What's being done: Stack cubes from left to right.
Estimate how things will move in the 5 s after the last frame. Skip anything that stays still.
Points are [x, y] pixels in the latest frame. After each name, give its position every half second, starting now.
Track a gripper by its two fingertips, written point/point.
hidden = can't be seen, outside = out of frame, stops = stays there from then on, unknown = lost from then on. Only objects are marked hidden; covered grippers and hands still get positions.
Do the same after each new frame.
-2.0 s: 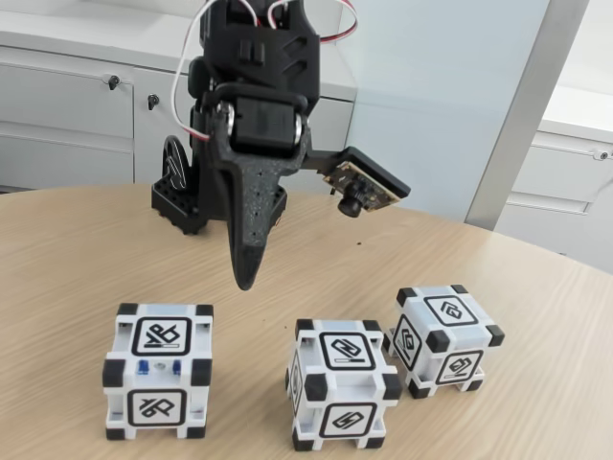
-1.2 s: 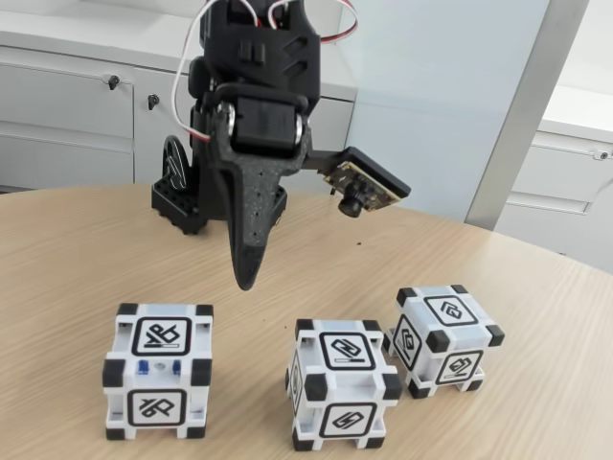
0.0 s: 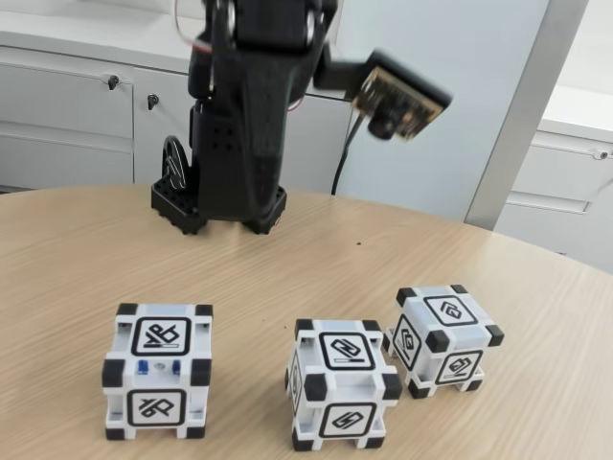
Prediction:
white cube with chevron symbols: [443, 339] [443, 339] [443, 339] [443, 339] [443, 339] [443, 339] [447, 341] [434, 344] [411, 339] [416, 326] [353, 296]
white cube with paperclip symbols: [341, 381] [341, 381] [341, 381] [341, 381] [341, 381] [341, 381] [341, 381] [341, 381] [335, 382] [326, 381] [326, 381]
black robot gripper: [260, 213]/[262, 217] [385, 117]/[459, 81] [439, 93]/[603, 22] [404, 182]/[557, 167] [386, 230]/[524, 232] [397, 283]/[528, 279] [397, 310]/[520, 310] [360, 322]/[485, 343] [362, 322]/[459, 343] [366, 308]/[469, 336] [301, 274]/[417, 306]

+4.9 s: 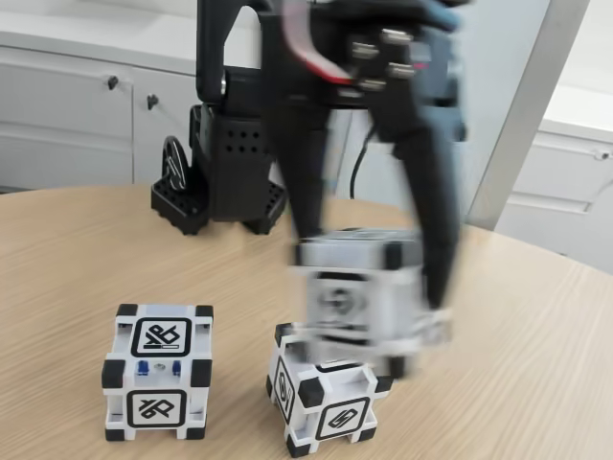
white cube with chevron symbols: [368, 299] [293, 284] [219, 270] [159, 260] [159, 273] [159, 285] [161, 291] [166, 286] [170, 283] stops
black robot gripper: [312, 276]/[436, 308] [257, 268]/[342, 300] [202, 260]/[249, 292] [158, 255]/[174, 288] [157, 265]/[175, 301] [157, 275]/[175, 314] [158, 277]/[184, 321] [162, 268]/[206, 318] [164, 252]/[227, 309] [168, 207]/[250, 269] [202, 169]/[315, 199]

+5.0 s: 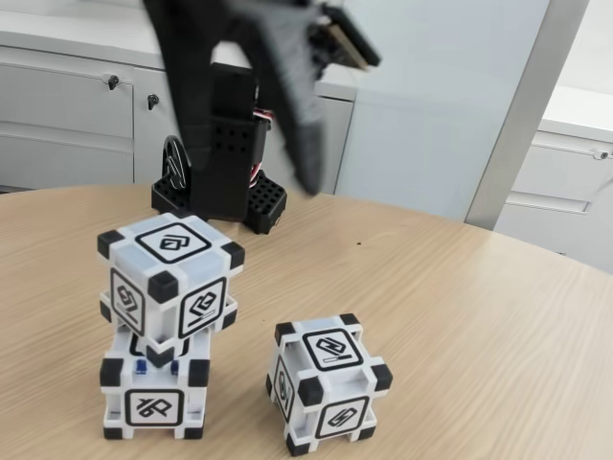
white cube with paperclip symbols: [326, 381] [326, 381] [326, 381] [326, 381] [317, 367] [337, 308] [353, 198] [319, 138] [243, 140] [212, 167] [184, 185]
black robot gripper: [199, 165]/[312, 194] [245, 222]/[347, 278] [290, 279]/[381, 361] [301, 322]/[377, 423] [293, 331]/[346, 422] [312, 296]/[368, 355] [319, 202]/[389, 231] [287, 145]/[349, 168] [216, 154]/[253, 178] [195, 184]/[220, 210] [176, 203]/[187, 231]

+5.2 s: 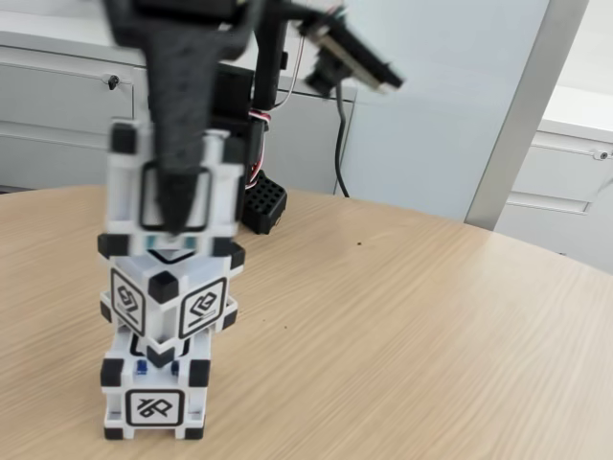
white cube with paperclip symbols: [173, 188] [168, 208] stops
black robot gripper: [170, 206]/[174, 235] [170, 211]/[170, 242] [170, 210]/[167, 242] [175, 119]/[168, 128] [190, 54]/[183, 52] [205, 6]/[202, 0] outside outside [356, 112]/[362, 115] [321, 181]/[326, 186] [286, 251]/[290, 256]

